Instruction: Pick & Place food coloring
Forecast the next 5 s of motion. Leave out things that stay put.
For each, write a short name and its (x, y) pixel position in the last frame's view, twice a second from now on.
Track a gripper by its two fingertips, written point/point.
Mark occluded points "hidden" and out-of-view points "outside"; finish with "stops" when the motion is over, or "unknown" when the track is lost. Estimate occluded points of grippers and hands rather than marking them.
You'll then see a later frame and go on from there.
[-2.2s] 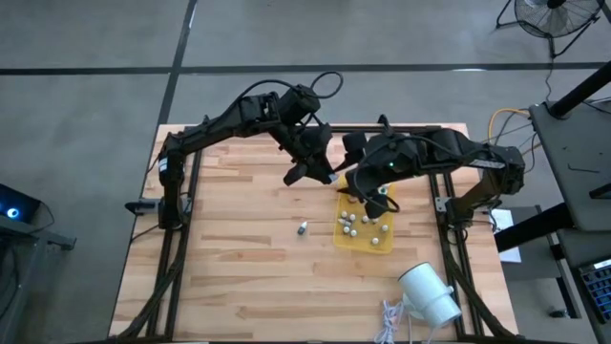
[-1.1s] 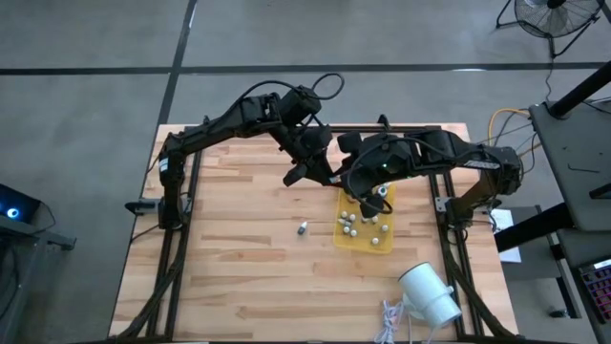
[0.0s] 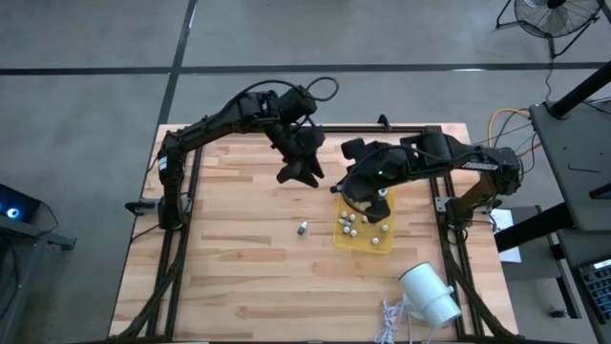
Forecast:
green food coloring bottle: (335, 189) (340, 202) hidden hidden hidden hidden hidden hidden hidden hidden hidden
robot's right gripper: (340, 189)/(339, 185) (350, 206)/(349, 203) (368, 221)/(368, 217) (379, 227)/(379, 224) (379, 231)/(379, 228) (381, 228)/(381, 226) (379, 229)/(380, 227) stops

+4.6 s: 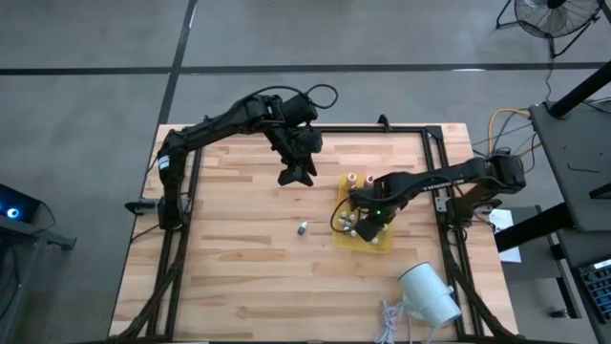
robot's left gripper: (314, 176)/(312, 185) (314, 176)/(312, 185) (314, 176)/(312, 185) (314, 175)/(312, 184) (314, 175)/(312, 184) (313, 174)/(311, 183) (305, 173)/(303, 182) (284, 167)/(285, 177) (278, 186)/(286, 192) (281, 207)/(290, 212) (290, 218)/(299, 225)
robot's right gripper: (375, 228)/(377, 226) (375, 227)/(377, 225) (374, 227)/(376, 226) (373, 227)/(376, 225) (371, 228)/(377, 224) (369, 226)/(375, 221) (357, 225)/(361, 218) (354, 220)/(358, 212) (351, 218)/(355, 210) (361, 214)/(365, 206) (381, 203)/(382, 194)

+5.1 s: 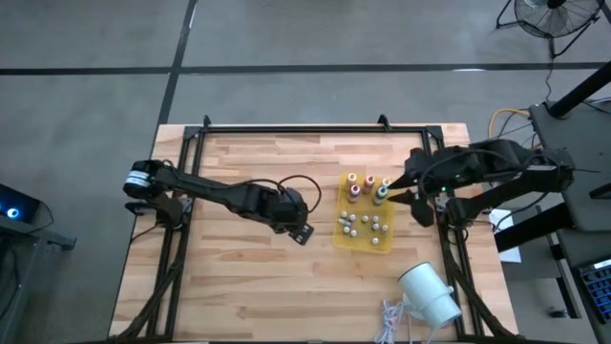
robot's left gripper: (293, 220)/(301, 226) (295, 224)/(305, 229) (296, 224)/(306, 229) (296, 224)/(305, 229) (295, 228)/(304, 233) (299, 230)/(302, 232) (312, 230)/(315, 232) (340, 218)/(342, 221) (352, 213)/(352, 216) (351, 220)/(351, 223) (349, 224)/(349, 227)
robot's right gripper: (387, 200)/(387, 191) (395, 199)/(395, 189) (394, 198)/(394, 190) (393, 197)/(393, 190) (393, 198)/(393, 190) (392, 196)/(393, 189) (393, 197)/(393, 189) (393, 192)/(392, 184) (395, 188)/(393, 178) (377, 212)/(371, 197) (366, 227)/(357, 210)

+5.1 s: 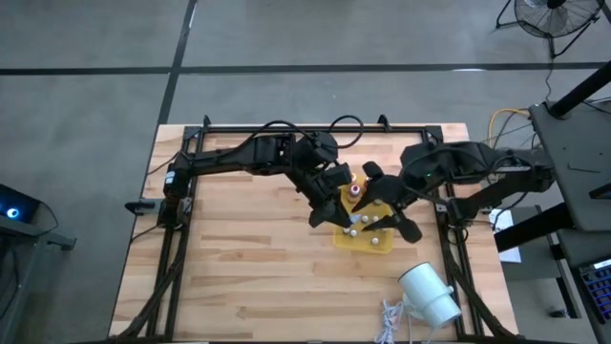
robot's left gripper: (349, 224)/(349, 227) (350, 223)/(349, 226) (350, 223)/(350, 226) (350, 222)/(350, 225) (337, 228)/(336, 235) (315, 217)/(316, 226) (300, 212)/(300, 222) (302, 200)/(302, 209) (292, 196)/(294, 203) stops
robot's right gripper: (363, 228)/(354, 211) (362, 229)/(353, 212) (357, 230)/(349, 215) (354, 223)/(352, 219) (359, 223)/(357, 219) (368, 220)/(367, 217) (373, 225)/(373, 222) (371, 229)/(372, 226) (365, 232)/(366, 230) stops

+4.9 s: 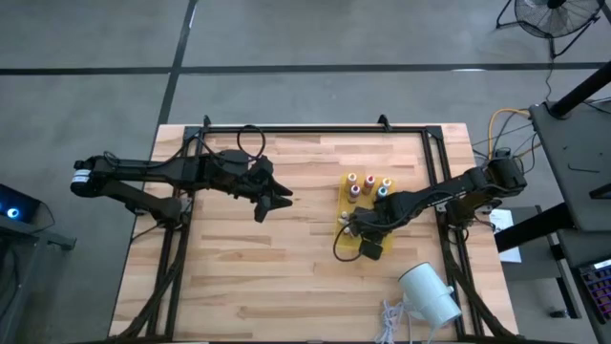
robot's left gripper: (292, 195)/(294, 203) (293, 195)/(294, 202) (293, 195)/(294, 203) (293, 195)/(295, 203) (293, 195)/(295, 203) (293, 195)/(294, 203) (293, 196)/(294, 202) (294, 199)/(294, 199) (294, 195)/(294, 195) (282, 190)/(282, 190) (277, 194)/(277, 194)
robot's right gripper: (369, 235)/(370, 233) (365, 236)/(366, 233) (363, 234)/(364, 231) (363, 237)/(364, 234) (363, 240)/(365, 233) (363, 239)/(366, 231) (357, 235)/(358, 229) (351, 228)/(351, 228) (349, 224)/(349, 224) (342, 206)/(342, 205) (365, 201)/(365, 201)

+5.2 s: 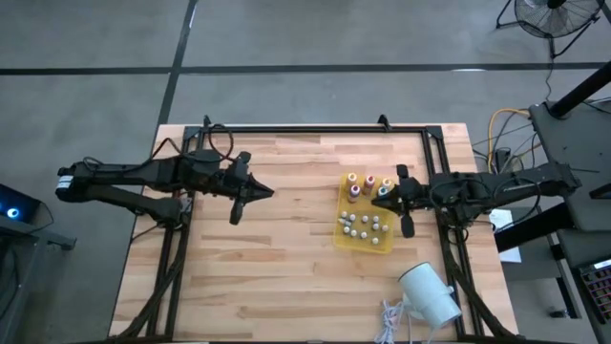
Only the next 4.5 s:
robot's left gripper: (275, 194)/(275, 194) (260, 196)/(260, 197) (247, 201)/(247, 201) (242, 203)/(242, 203) (238, 208)/(238, 208) stops
robot's right gripper: (371, 203)/(371, 202) (379, 202)/(379, 202) (384, 208)/(383, 207) (386, 209)/(386, 209) stops

